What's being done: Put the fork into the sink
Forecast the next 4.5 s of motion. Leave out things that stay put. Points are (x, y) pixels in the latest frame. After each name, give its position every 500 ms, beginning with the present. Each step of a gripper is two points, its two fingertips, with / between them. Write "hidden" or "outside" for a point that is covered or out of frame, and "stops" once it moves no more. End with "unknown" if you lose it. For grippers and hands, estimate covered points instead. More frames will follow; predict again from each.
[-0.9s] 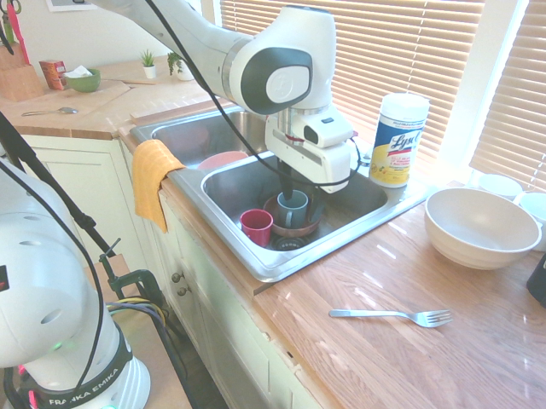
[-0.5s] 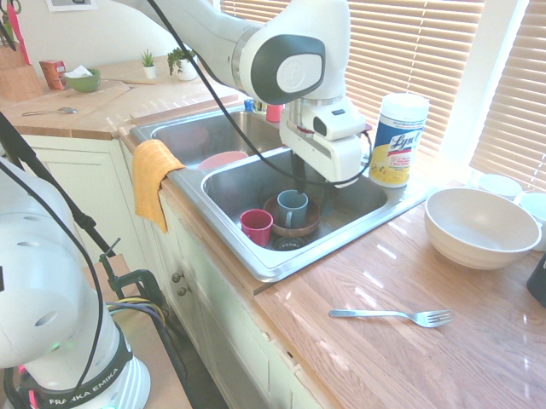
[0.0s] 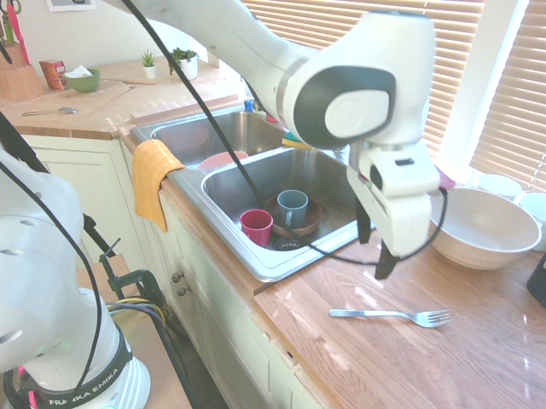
silver fork: (391, 316) (391, 316) (391, 314) (392, 307) (402, 295) (421, 273) (364, 234) (311, 199) (307, 222) (305, 240)
gripper: (387, 286)/(371, 250) (393, 323)/(379, 283) (398, 320)/(385, 281) (400, 312)/(392, 288) (399, 301)/(398, 298) (452, 264)/(452, 264) (374, 153)/(374, 153) (320, 195)/(320, 195) (313, 223)/(313, 223) (309, 239)/(309, 239)

